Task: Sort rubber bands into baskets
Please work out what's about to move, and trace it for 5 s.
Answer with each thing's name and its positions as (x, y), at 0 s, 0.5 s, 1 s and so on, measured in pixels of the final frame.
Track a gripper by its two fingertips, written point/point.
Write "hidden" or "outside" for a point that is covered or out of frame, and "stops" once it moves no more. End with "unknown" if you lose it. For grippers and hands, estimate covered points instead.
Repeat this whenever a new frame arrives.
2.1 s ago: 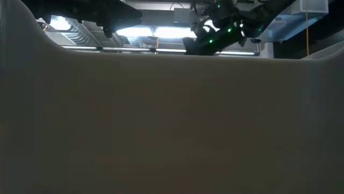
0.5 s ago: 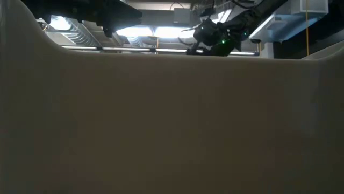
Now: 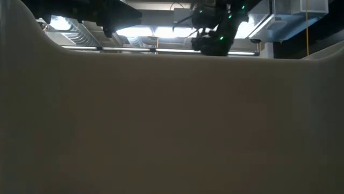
robot's right gripper: (201, 78)/(204, 79) (241, 66)/(243, 66) (284, 88)/(286, 87) (303, 105)/(304, 102) (306, 110)/(307, 107) (311, 121)/(311, 117) (313, 126)/(312, 123) (305, 121)/(305, 121) (268, 103)/(268, 103) (221, 80)/(221, 80) (187, 71)/(188, 71)

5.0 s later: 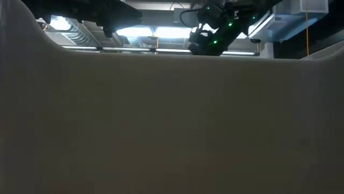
robot's right gripper: (187, 71)/(188, 71) (178, 75)/(178, 75) (179, 80)/(182, 81) (192, 71)/(195, 72) (230, 42)/(230, 47) (266, 33)/(263, 40) (329, 61)/(318, 68) outside outside outside (342, 100)/(341, 100)

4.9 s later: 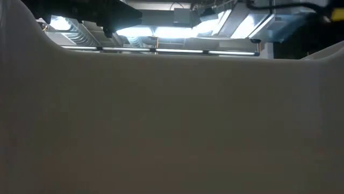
robot's right gripper: outside (270, 72)/(269, 73) (213, 59)/(213, 59) (188, 69)/(189, 69) (195, 72)/(197, 75) (238, 65)/(237, 68) (288, 52)/(282, 54) outside outside outside outside

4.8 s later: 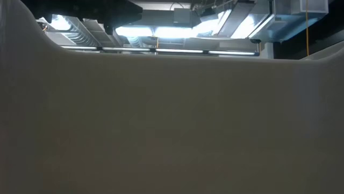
red rubber band: hidden hidden hidden hidden (328, 41) (299, 27) (281, 16) hidden hidden hidden hidden
robot's right gripper: outside outside outside outside (343, 26)/(343, 26) outside outside outside outside outside/(267, 14) outside/(343, 70)

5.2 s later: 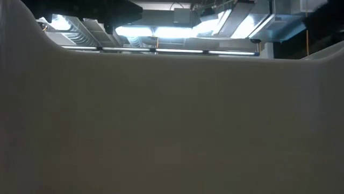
dark rubber band: hidden hidden hidden hidden hidden hidden hidden (196, 38) (183, 53) hidden hidden
robot's right gripper: outside outside outside outside outside (297, 50)/(297, 50) (243, 34)/(243, 34) (200, 17)/(200, 17) (184, 37)/(184, 37) (179, 77)/(179, 77) (183, 75)/(185, 75)

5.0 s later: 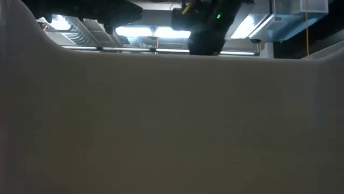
robot's right gripper: (183, 75)/(185, 75) (232, 55)/(223, 56) (277, 51)/(265, 54) (330, 69)/(321, 74) outside outside outside outside outside (342, 101)/(342, 101) (328, 98)/(328, 98)

